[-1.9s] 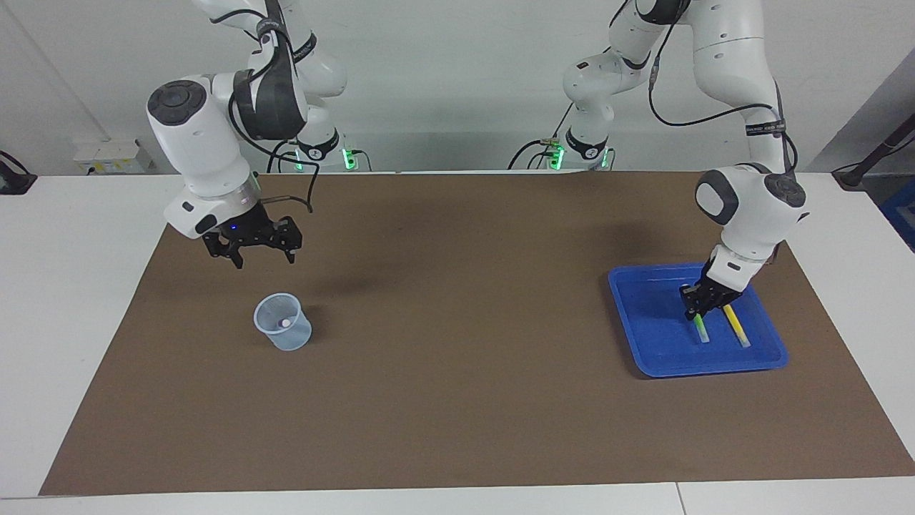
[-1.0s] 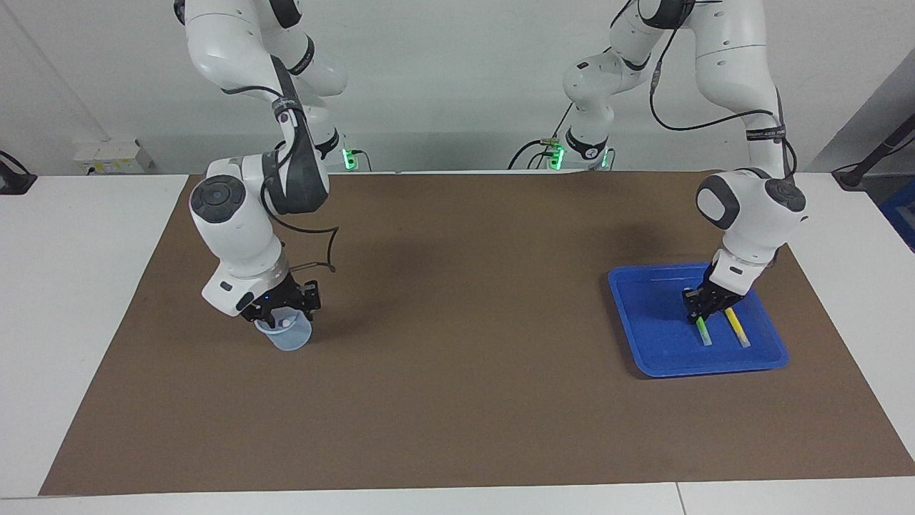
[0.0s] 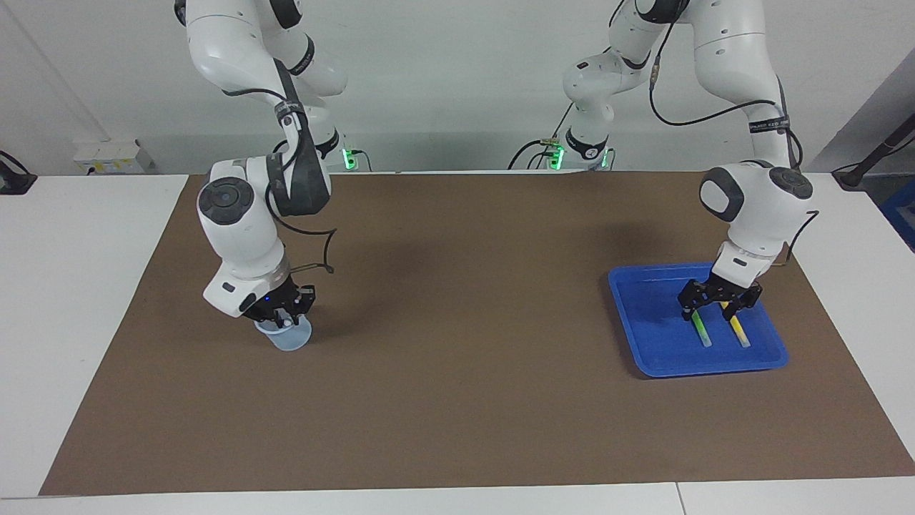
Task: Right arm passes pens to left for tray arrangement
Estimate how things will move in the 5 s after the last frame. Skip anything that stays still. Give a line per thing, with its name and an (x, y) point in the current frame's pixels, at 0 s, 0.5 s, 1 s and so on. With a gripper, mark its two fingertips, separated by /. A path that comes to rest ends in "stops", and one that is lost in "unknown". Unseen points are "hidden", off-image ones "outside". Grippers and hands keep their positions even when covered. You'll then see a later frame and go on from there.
purple pen: (284, 326) (284, 325) (277, 313) (264, 282) (304, 258) (399, 243) (478, 252) (492, 255) stops
robot's left gripper: (689, 319)/(727, 319) (698, 318)/(739, 318) (695, 315)/(735, 315) (643, 297)/(669, 283) (611, 282)/(621, 259) (579, 276)/(580, 244) (556, 271)/(550, 235) (542, 269)/(532, 232) (507, 268)/(497, 232) (494, 264)/(488, 242) (494, 264)/(490, 251)
robot's right gripper: (281, 325)/(296, 322) (279, 325)/(289, 324) (275, 321)/(285, 319) (253, 285)/(263, 283) (297, 258)/(306, 258) (381, 240)/(388, 241) (459, 249)/(466, 252) (471, 251)/(477, 253) stops

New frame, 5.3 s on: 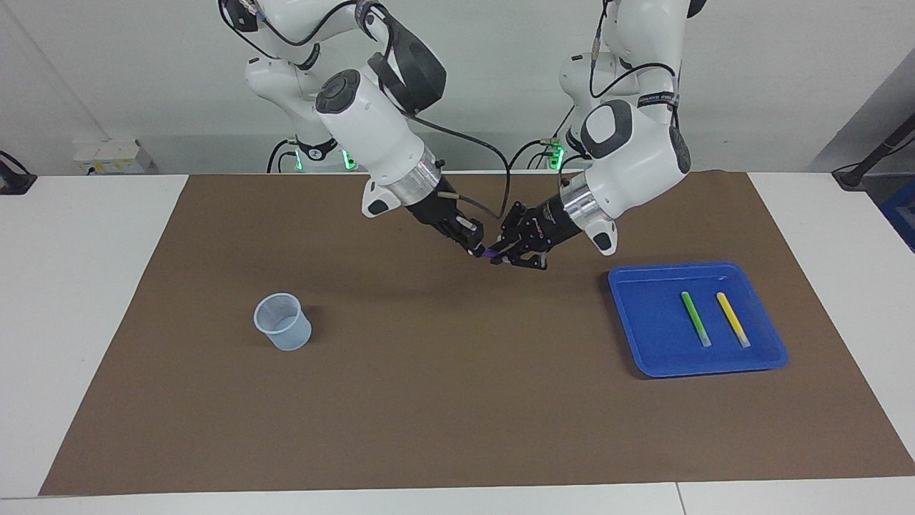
purple pen: (496, 255) (497, 256) (511, 253) (525, 249) (558, 255) (597, 270) (641, 297) (660, 312) (660, 317) (650, 315) (649, 315)
robot's left gripper: (495, 264)/(492, 255) (495, 264)/(493, 257) (507, 266)/(506, 259) (524, 257)/(526, 252) (547, 258)/(551, 255) (593, 273)/(600, 272) (650, 303)/(658, 303) (658, 319)/(665, 318) (654, 320)/(661, 320) (646, 320)/(653, 319) (646, 320)/(654, 319)
robot's right gripper: (474, 251)/(480, 254) (475, 250)/(481, 253) (456, 247)/(485, 259) (375, 249)/(416, 252) (251, 220)/(299, 216) (219, 201)/(269, 197) (220, 201)/(270, 197) (221, 201)/(270, 197) (210, 201)/(259, 198) stops

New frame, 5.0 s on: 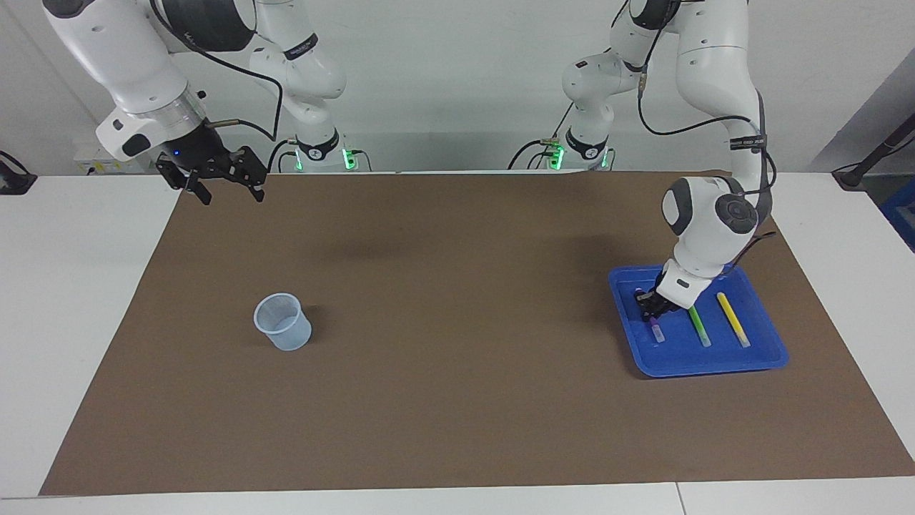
robot's left gripper: (646, 320)/(653, 319) (641, 320)/(666, 318) (639, 320)/(669, 317) (642, 322)/(679, 319) (668, 328)/(709, 324) (674, 315)/(717, 312) (670, 275)/(717, 271) (674, 224)/(720, 219) (679, 192)/(724, 186) (704, 190)/(752, 186) (701, 191)/(748, 187)

